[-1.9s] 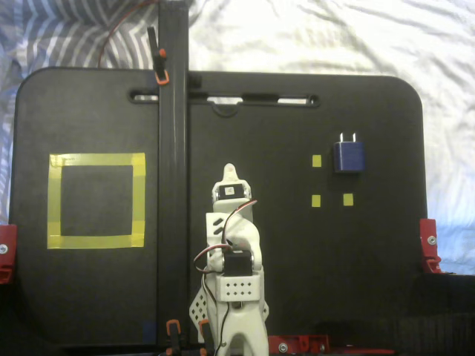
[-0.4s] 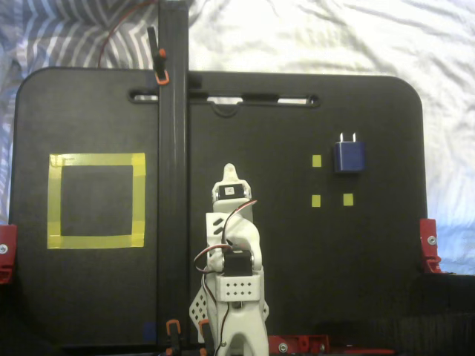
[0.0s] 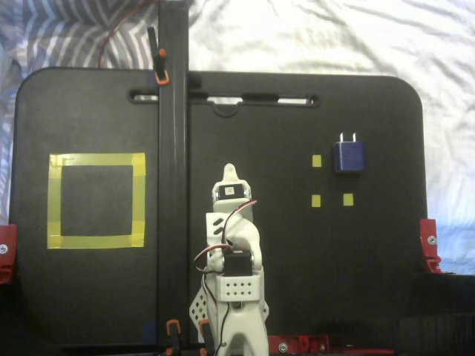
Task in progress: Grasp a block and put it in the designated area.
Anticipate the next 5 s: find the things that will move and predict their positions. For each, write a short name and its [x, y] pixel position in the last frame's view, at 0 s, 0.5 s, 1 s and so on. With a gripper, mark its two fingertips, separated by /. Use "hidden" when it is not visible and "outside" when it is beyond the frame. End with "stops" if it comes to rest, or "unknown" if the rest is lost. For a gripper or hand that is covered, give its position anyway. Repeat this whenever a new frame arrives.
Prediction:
white robot gripper: [229, 165]/[229, 168] [230, 165]/[230, 168] [246, 142]/[249, 144] [259, 111]/[264, 113] [270, 128]/[275, 129] [295, 144]/[301, 146] [332, 155]/[340, 159] [348, 159]/[361, 162] [343, 158]/[364, 162] [335, 156]/[365, 161] [328, 156]/[365, 161]

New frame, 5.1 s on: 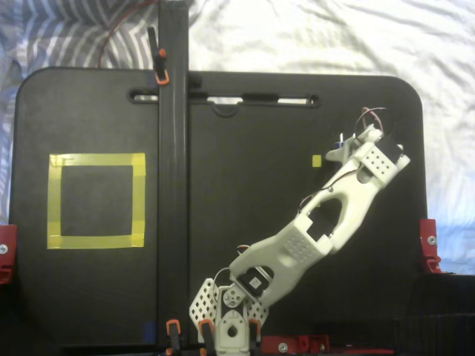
blue plug charger: [349, 156] [349, 156] [349, 156] [347, 154] [339, 147] [331, 140] hidden [181, 142] [136, 164] [119, 177] [102, 191]
white robot gripper: [327, 156]/[365, 161] [324, 158]/[365, 161] [332, 154]/[362, 158] [330, 152]/[361, 156] [322, 145]/[353, 148] [292, 135]/[323, 138] [232, 131]/[264, 131] [165, 145]/[196, 140] [120, 168]/[151, 162] [103, 181]/[134, 176] [86, 195]/[118, 189]

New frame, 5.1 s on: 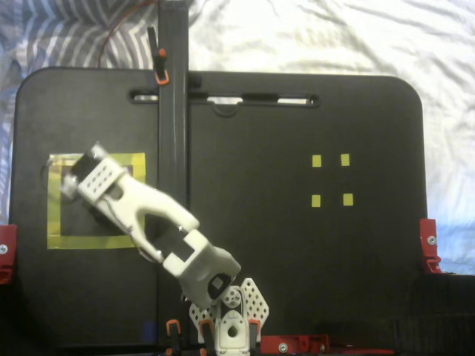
white robot gripper: [83, 197]/[114, 192] [81, 200]/[116, 194] [80, 203]/[118, 196] [78, 202]/[117, 194] [76, 190]/[109, 184] [85, 173]/[109, 167] [119, 135]/[133, 129] [161, 115]/[170, 111] [206, 98]/[210, 99] [250, 82]/[250, 87] [243, 114]/[243, 119]

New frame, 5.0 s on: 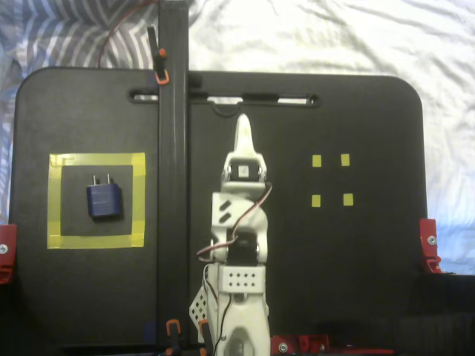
white robot gripper: [243, 114]/[243, 119] [234, 128]/[234, 133] [228, 139]/[228, 144] [226, 154]/[226, 158] [227, 164]/[227, 167] stops

